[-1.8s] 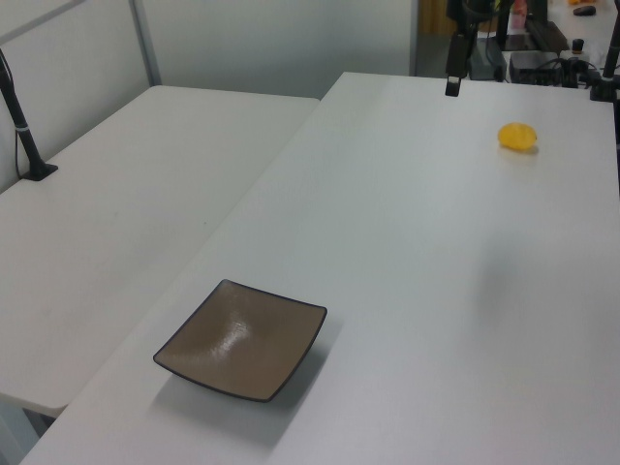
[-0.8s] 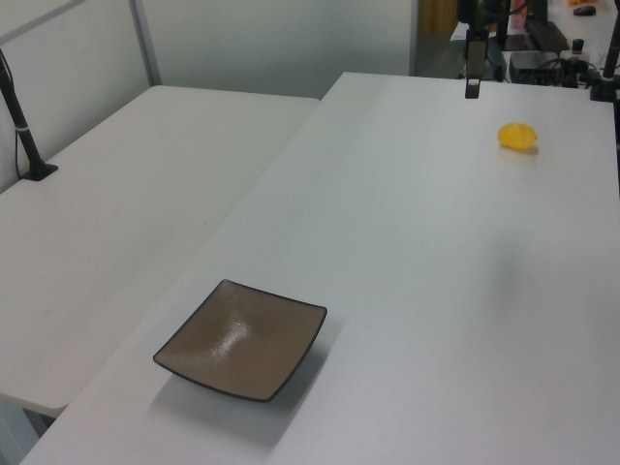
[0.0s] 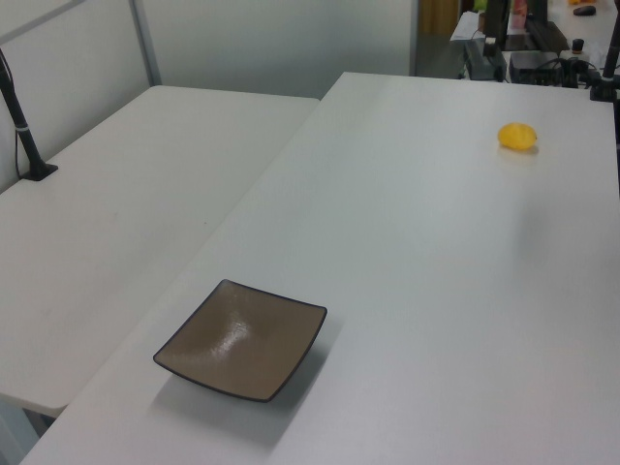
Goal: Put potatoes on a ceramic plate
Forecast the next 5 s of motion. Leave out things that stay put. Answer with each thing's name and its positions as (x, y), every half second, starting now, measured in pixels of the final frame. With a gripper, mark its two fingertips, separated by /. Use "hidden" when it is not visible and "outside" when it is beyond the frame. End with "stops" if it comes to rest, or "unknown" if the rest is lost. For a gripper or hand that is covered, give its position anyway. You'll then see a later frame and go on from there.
yellow potato: (517, 137) (517, 137) (517, 137) (517, 137) (517, 137) (519, 135) (515, 124) (509, 102) (507, 63) (480, 65) (413, 108)
gripper: (495, 40)/(488, 56) (502, 28)/(492, 44) (507, 65)/(497, 82) (509, 103)/(499, 121) (518, 116)/(511, 136) (522, 126)/(517, 142) (521, 127)/(518, 142) (510, 100)/(508, 114) (509, 55)/(507, 68) (480, 58)/(476, 70) (422, 101)/(412, 114)

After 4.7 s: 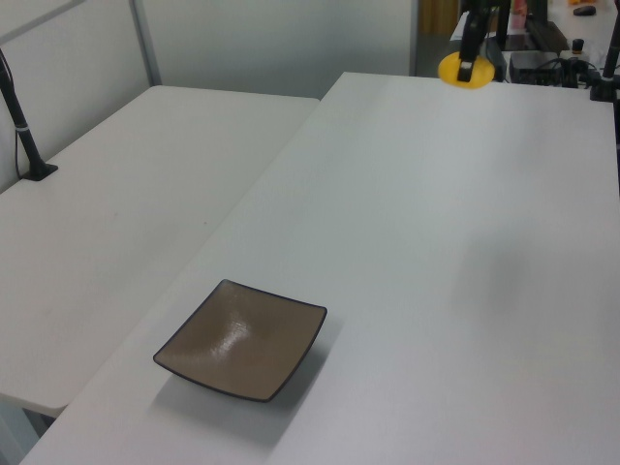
yellow potato: (466, 71) (380, 132) (311, 182) (267, 245) (254, 300) (253, 324) (254, 328) (244, 336) (239, 340) stops
gripper: (466, 71)/(460, 83) (390, 124)/(377, 135) (318, 187)/(300, 195) (273, 240)/(256, 247) (260, 297)/(245, 307) (260, 305)/(243, 316) (264, 299)/(242, 315) (266, 262)/(244, 275) (371, 154)/(344, 169) (471, 80)/(442, 96) (487, 79)/(467, 96)

